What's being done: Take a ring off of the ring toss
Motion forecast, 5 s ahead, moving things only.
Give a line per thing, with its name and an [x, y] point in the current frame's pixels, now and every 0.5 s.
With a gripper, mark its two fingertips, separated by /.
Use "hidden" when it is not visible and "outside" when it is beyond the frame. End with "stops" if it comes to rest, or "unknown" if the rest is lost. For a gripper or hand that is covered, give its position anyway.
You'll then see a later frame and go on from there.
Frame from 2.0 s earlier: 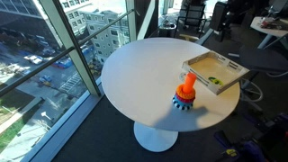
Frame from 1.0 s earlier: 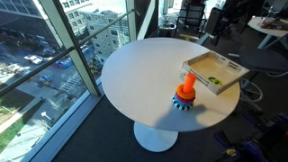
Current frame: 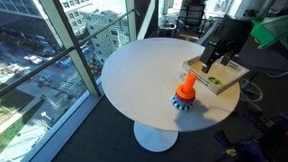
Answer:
gripper: [223, 65]/[206, 72] [218, 77]/[201, 84] [217, 80]/[201, 86] [215, 83]/[199, 89] [208, 87]/[193, 93] [204, 91]/[189, 96] [202, 91]/[188, 96] [201, 91]/[187, 96] [200, 92]/[185, 97] [199, 92]/[184, 97] [197, 92]/[183, 97]

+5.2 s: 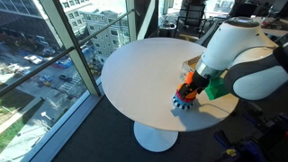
orange ring: [187, 91] [187, 90] [186, 89] [187, 86] [187, 82] [189, 79] [191, 78] [193, 78] [194, 77] [194, 76] [194, 74]
gripper: [197, 93]/[183, 98] [194, 93]/[183, 97] [193, 93]/[183, 96] [193, 89]/[182, 93] [194, 86]/[183, 89] [195, 83]/[184, 86] [198, 82]/[187, 85] [200, 81]/[189, 84] [201, 81]/[190, 84] stops

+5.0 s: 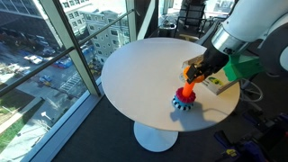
orange ring: [194, 74] [194, 73] [195, 68] [201, 64] [210, 60] [215, 62] [218, 71] [218, 79] [217, 83] stops
gripper: [202, 79]/[189, 82] [200, 78]/[190, 80] [202, 74]/[191, 75] [207, 70]/[197, 70] [215, 66]/[204, 65] [220, 68]/[209, 67] [223, 76]/[213, 75] [223, 84]/[213, 83] [223, 86]/[213, 86] stops

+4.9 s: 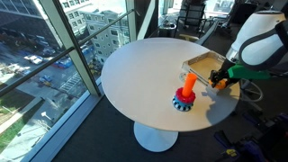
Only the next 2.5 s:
gripper: [223, 87]/[213, 87] [227, 87]/[210, 86] [224, 89]/[208, 89] [230, 88]/[212, 90] [234, 84]/[216, 89] [234, 73]/[216, 79]

